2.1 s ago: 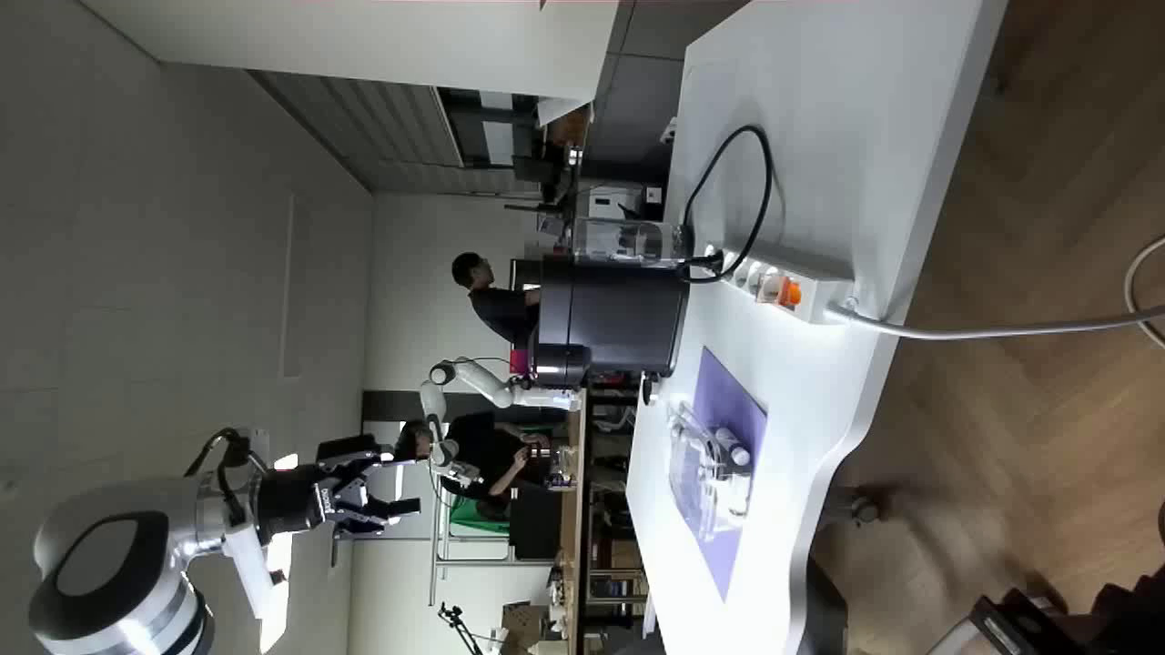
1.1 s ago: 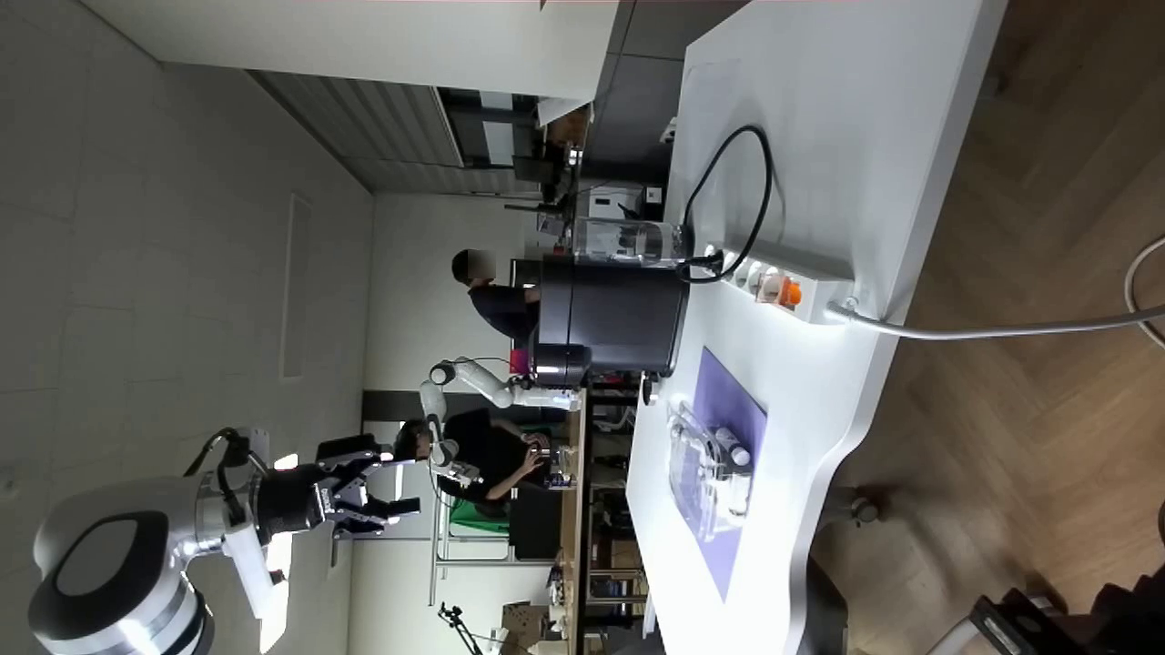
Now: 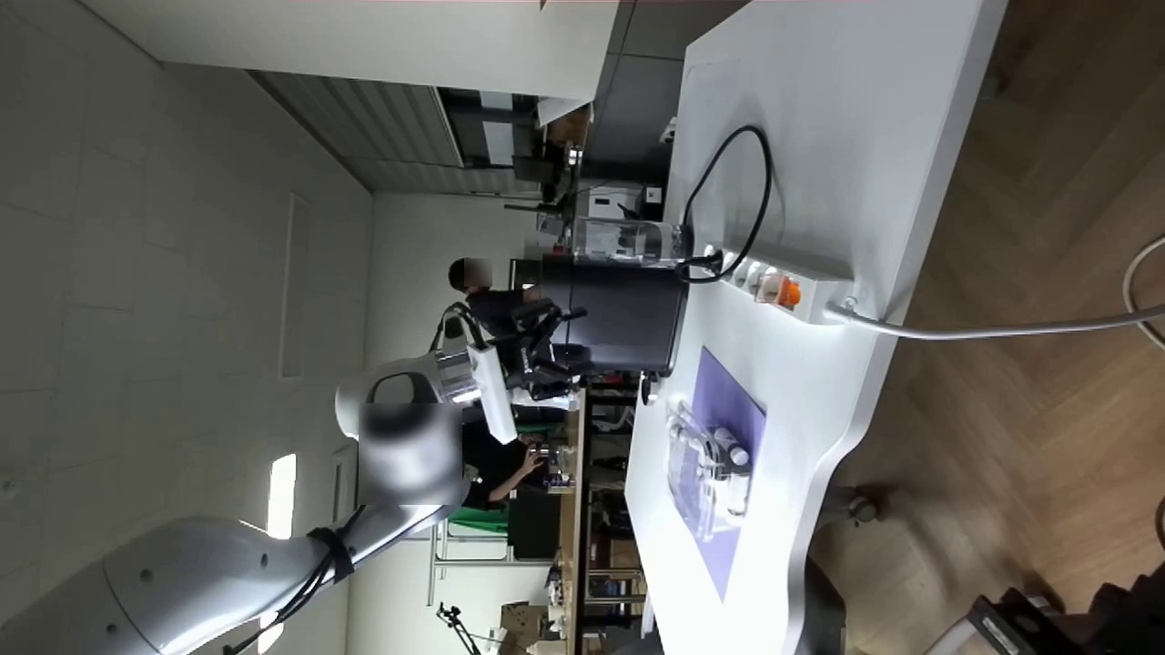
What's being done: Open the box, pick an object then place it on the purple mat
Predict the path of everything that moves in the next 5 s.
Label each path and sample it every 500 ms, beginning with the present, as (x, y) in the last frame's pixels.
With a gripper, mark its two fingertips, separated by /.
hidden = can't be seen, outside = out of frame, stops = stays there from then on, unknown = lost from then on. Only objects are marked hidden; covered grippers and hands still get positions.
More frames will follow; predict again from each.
clear plastic box: (703, 471) (703, 471) (703, 471) (703, 471) (702, 472) (700, 474) (689, 491) (680, 509) (705, 502) stops
gripper: (583, 311)/(591, 362) (653, 326)/(657, 378) (664, 339)/(668, 391) (676, 349)/(678, 400) (689, 355)/(688, 406) (695, 373)/(680, 415) (669, 394)/(643, 426) (639, 448)/(602, 466) (650, 464)/(613, 484) (664, 436)/(638, 478) (673, 431)/(656, 481)

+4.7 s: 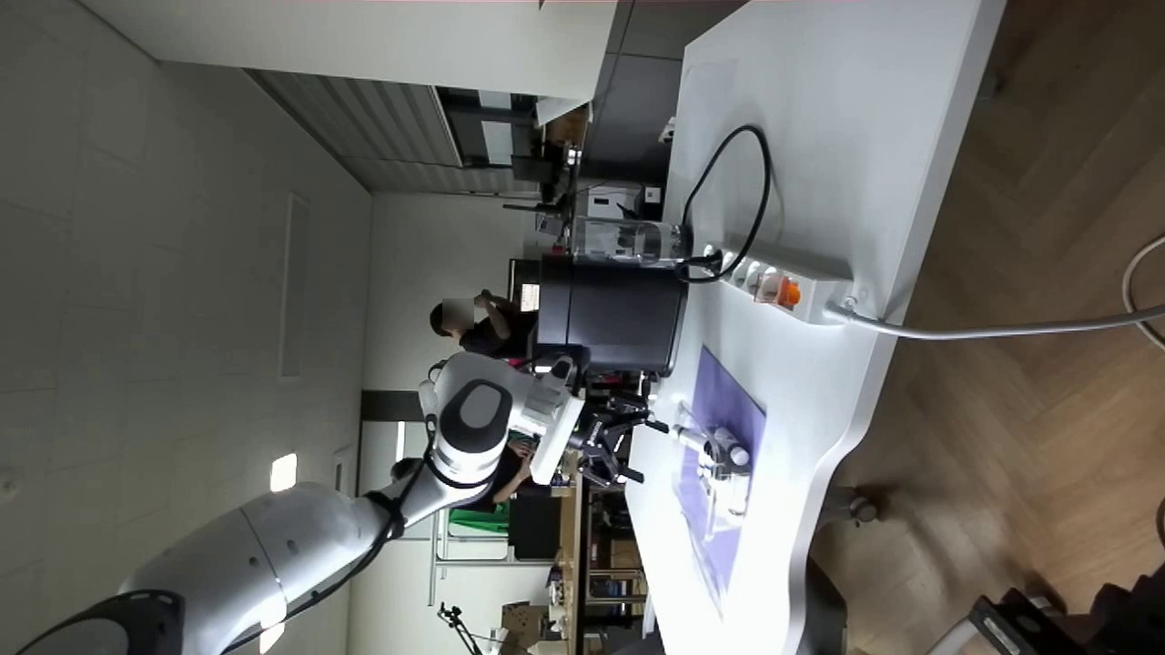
small white bottle: (694, 438) (694, 438) (695, 440) (697, 445) (699, 450) (702, 456) stops
gripper: (668, 430)/(646, 476) (677, 432)/(662, 483) (684, 427)/(673, 480) (692, 433)/(686, 474) (690, 447)/(688, 460) (693, 456)/(690, 471) (696, 450)/(687, 494) (701, 454)/(690, 512) (701, 454)/(690, 513) (698, 451)/(694, 508) (690, 445)/(693, 497)

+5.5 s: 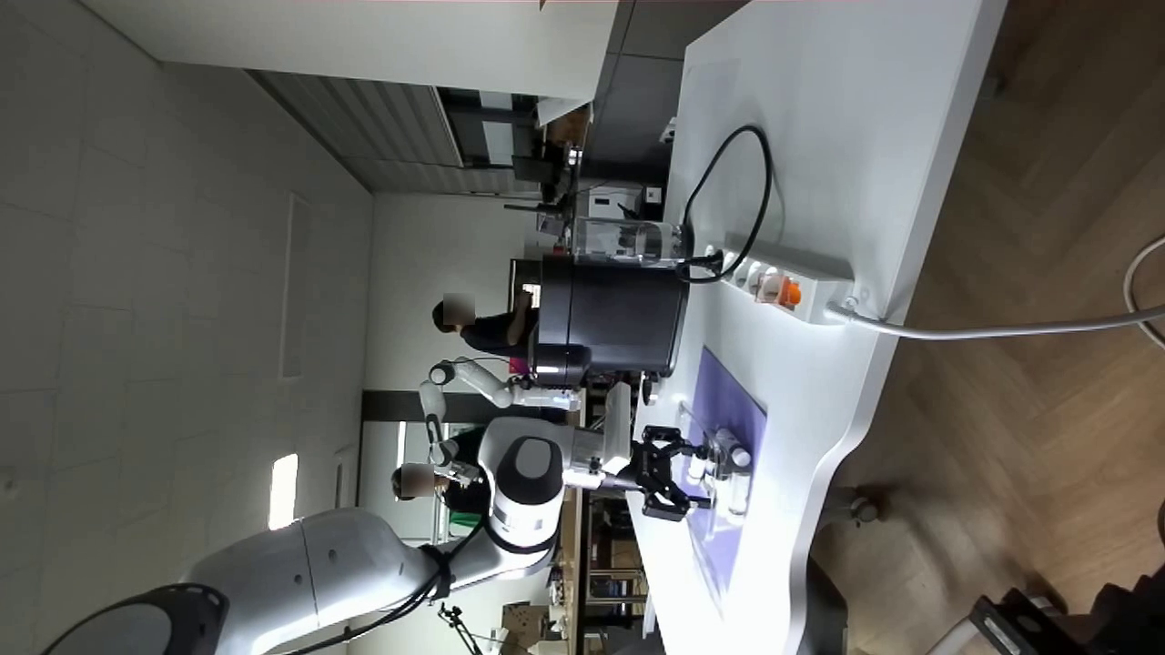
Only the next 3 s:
small white bottle: (697, 466) (702, 464) (684, 466) (661, 468) (643, 470) (662, 475) (681, 480)
gripper: (705, 454)/(711, 500) (707, 457)/(712, 483) (705, 463)/(708, 479) (671, 461)/(673, 477) (644, 462)/(646, 476) (672, 475)/(676, 489) (672, 474)/(679, 495)

